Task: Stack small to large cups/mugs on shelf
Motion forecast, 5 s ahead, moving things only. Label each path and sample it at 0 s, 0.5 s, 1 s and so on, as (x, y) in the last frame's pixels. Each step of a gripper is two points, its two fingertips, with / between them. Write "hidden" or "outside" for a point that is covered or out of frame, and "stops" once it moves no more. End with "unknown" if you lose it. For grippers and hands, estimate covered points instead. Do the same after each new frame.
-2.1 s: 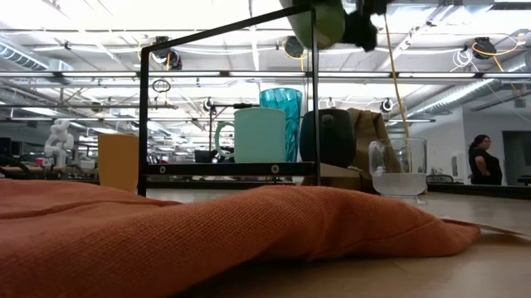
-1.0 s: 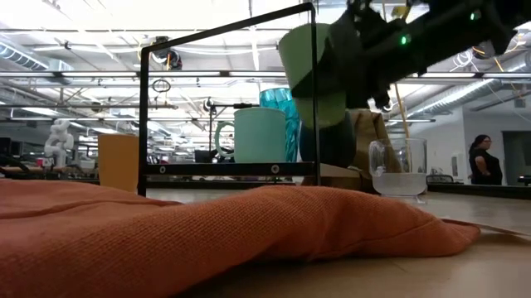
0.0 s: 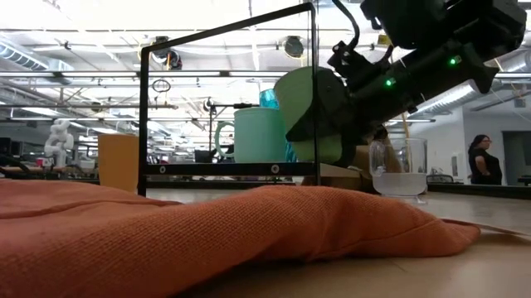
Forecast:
green plastic cup: (309, 116) (307, 117) (305, 117) (287, 118) stops
clear glass mug: (399, 170) (400, 168) (426, 163) (529, 168) stops
robot's left gripper: outside outside outside outside outside outside outside outside outside (194, 9)/(194, 9) (223, 69)/(224, 69)
robot's right gripper: (290, 148)/(313, 155) (290, 152)/(313, 159) (290, 160)/(315, 168) (288, 152)/(313, 162) (316, 160)/(335, 167) (353, 91)/(362, 132) (323, 64)/(327, 87) (302, 43)/(302, 43) outside outside outside

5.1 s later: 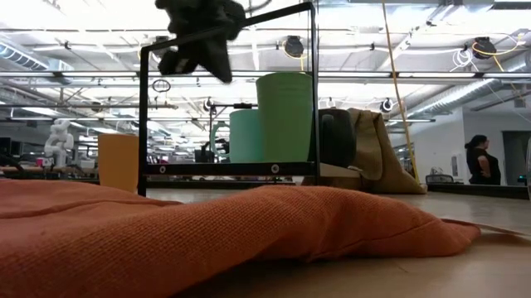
robot's left gripper: (229, 79)/(229, 79) (243, 94)/(243, 94) (253, 105)/(253, 104) (258, 111)/(258, 111) (271, 106)/(271, 106) (280, 101)/(280, 101) (287, 111)/(287, 111) (292, 117)/(292, 117) (301, 109)/(301, 109) (301, 107)/(301, 107) (284, 119)/(284, 119)

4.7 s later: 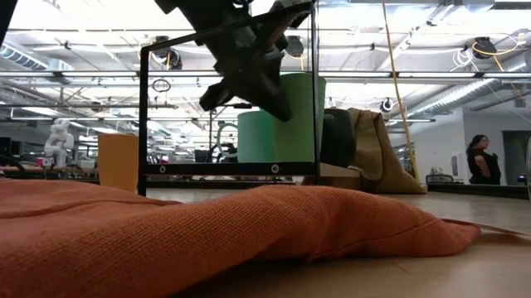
robot's left gripper: (290, 115)/(290, 115) (282, 120)/(282, 120) (290, 116)/(290, 116) (293, 112)/(293, 112) (301, 106)/(301, 106) (306, 109)/(306, 109) (324, 52)/(324, 52) outside outside outside outside

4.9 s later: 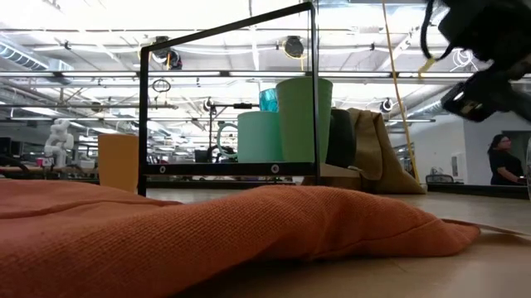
clear glass mug: (529, 168) hidden hidden hidden hidden hidden hidden hidden hidden (474, 57) (388, 20)
robot's right gripper: outside outside/(527, 171) outside outside outside outside outside outside outside (501, 34)/(466, 110) (389, 6)/(370, 65)

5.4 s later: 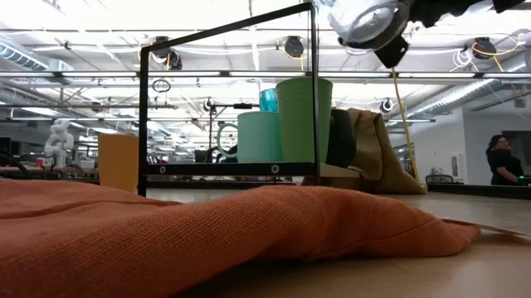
clear glass mug: (367, 12) (331, 33) (306, 63) (303, 86) (300, 98) (297, 110) (298, 116) (302, 119) stops
robot's right gripper: (354, 2)/(340, 50) (315, 37)/(312, 73) (289, 68)/(294, 99) (287, 113)/(296, 136) (282, 139)/(292, 157) (283, 147)/(293, 163) (284, 152)/(295, 167) (287, 159)/(298, 172) (284, 151)/(293, 170) (280, 155)/(292, 172) (285, 160)/(296, 176)

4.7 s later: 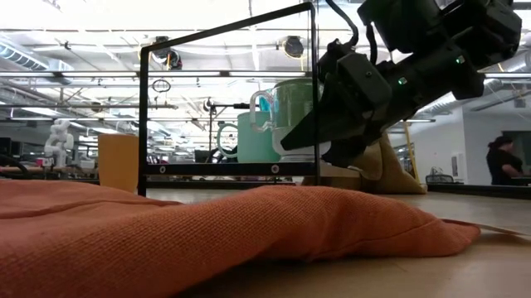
orange plastic cup: (119, 165) (119, 165) (119, 165) (119, 165) (119, 165) (119, 165) (119, 165) (112, 163) (157, 74) (175, 69) (207, 61)
robot's left gripper: outside outside outside (125, 40)/(143, 21) (125, 96)/(129, 91) (124, 134)/(129, 130) (116, 144)/(119, 142) (117, 143)/(117, 143) (155, 55)/(155, 55) (174, 34)/(174, 34) (206, 28)/(206, 28)
robot's right gripper: (281, 157)/(293, 174) (296, 162)/(305, 175) (357, 153)/(354, 168) (441, 36)/(411, 114) outside/(441, 43) outside/(461, 20) outside/(459, 21) outside/(458, 22) outside/(443, 45) outside/(434, 49) outside/(436, 47)

